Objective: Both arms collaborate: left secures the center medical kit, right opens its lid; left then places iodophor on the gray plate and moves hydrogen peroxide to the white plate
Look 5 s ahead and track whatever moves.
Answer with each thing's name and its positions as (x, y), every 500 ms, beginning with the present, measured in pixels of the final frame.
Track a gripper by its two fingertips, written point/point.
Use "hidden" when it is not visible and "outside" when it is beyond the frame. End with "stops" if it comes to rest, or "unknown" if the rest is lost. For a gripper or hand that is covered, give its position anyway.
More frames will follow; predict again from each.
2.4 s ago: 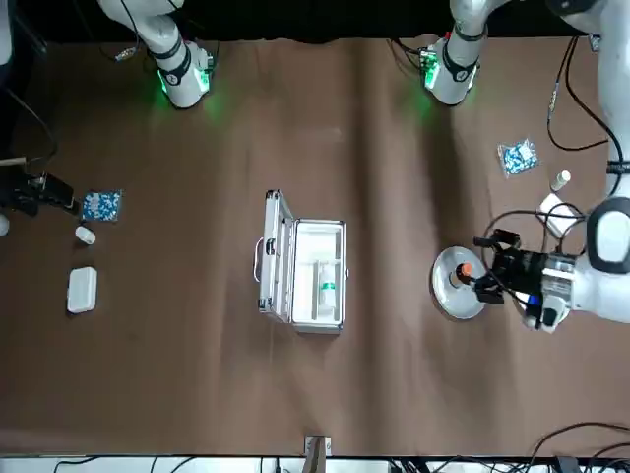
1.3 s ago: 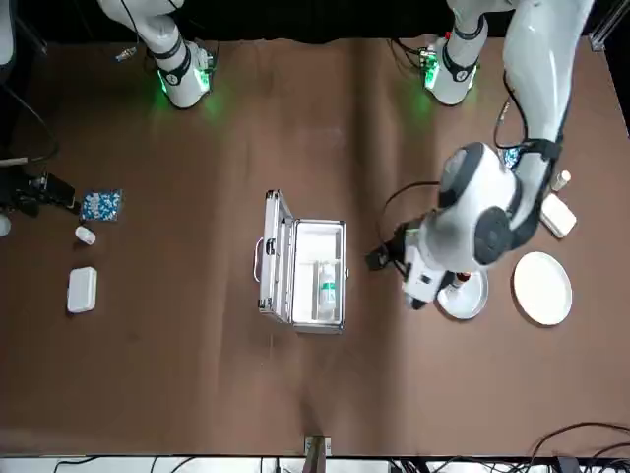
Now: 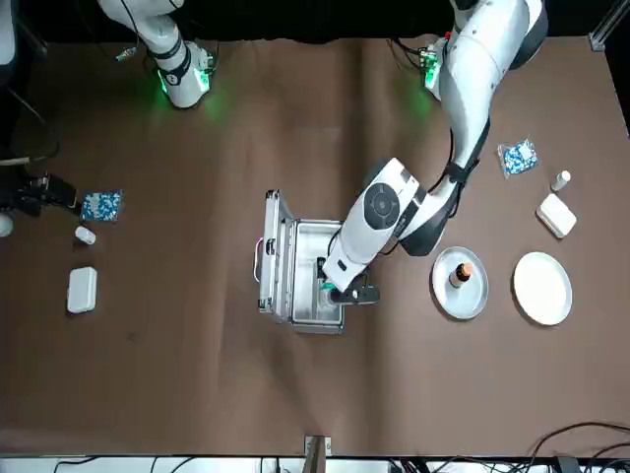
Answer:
white bottle with green label: (327, 288) (327, 288) (327, 288) (327, 288) (327, 288) (327, 288) (327, 288) (328, 288) (329, 288) (330, 289) (354, 294)
right gripper: (319, 263)/(341, 275) (316, 265)/(340, 271) (315, 267)/(339, 270) (315, 268)/(339, 270) (315, 268)/(338, 270) (317, 269)/(337, 270) (320, 270)/(334, 270) (322, 270)/(333, 270) (323, 270)/(334, 271) (324, 270)/(335, 271) (347, 273)/(355, 277)

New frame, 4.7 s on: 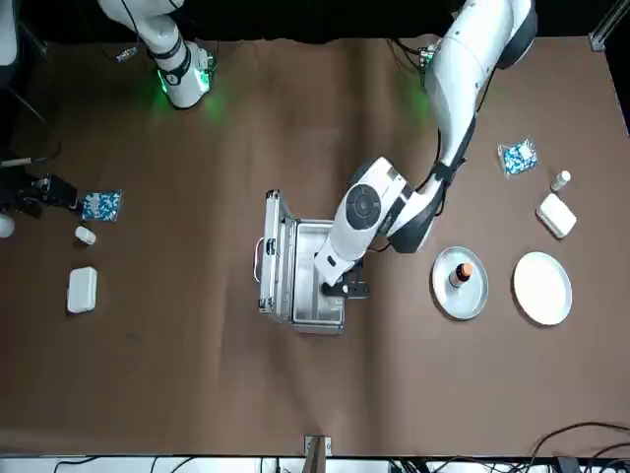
white bottle with green label: (331, 289) (366, 297) (405, 305) (457, 301) (493, 290) (524, 281) (543, 276) (544, 272) (547, 269) stops
right gripper: (324, 270)/(336, 271) (359, 275)/(365, 280) (396, 279)/(398, 289) (447, 278)/(449, 287) (485, 267)/(484, 279) (519, 262)/(519, 277) (541, 260)/(544, 278) (544, 258)/(548, 275) (549, 254)/(553, 272) stops

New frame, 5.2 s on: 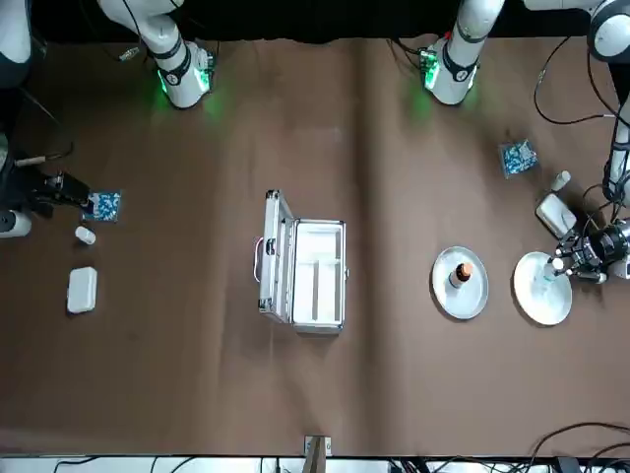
left gripper: (93, 204)/(92, 212) (94, 204)/(92, 212) (96, 203)/(93, 211) (93, 205)/(91, 213) (91, 208)/(89, 216) (89, 210)/(86, 218) (75, 210)/(72, 218) (77, 210)/(74, 218) (81, 211)/(78, 219) stops
right gripper: (551, 256)/(556, 274) (551, 257)/(556, 275) (547, 255)/(561, 282) (536, 259)/(541, 287) (524, 262)/(521, 292) (512, 265)/(501, 296) (495, 267)/(473, 292) (490, 278)/(491, 293) (502, 254)/(504, 269) (509, 213)/(511, 233) (508, 198)/(510, 220)

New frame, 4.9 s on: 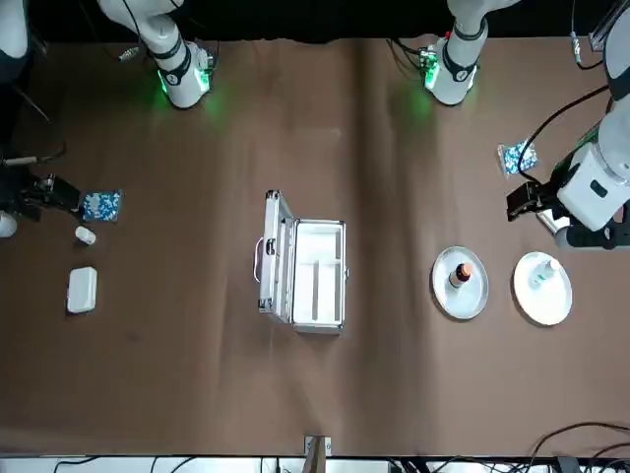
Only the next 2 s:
right gripper: (508, 198)/(510, 220) (509, 200)/(511, 220) (515, 200)/(517, 221) (518, 192)/(519, 215) (517, 184)/(519, 210)

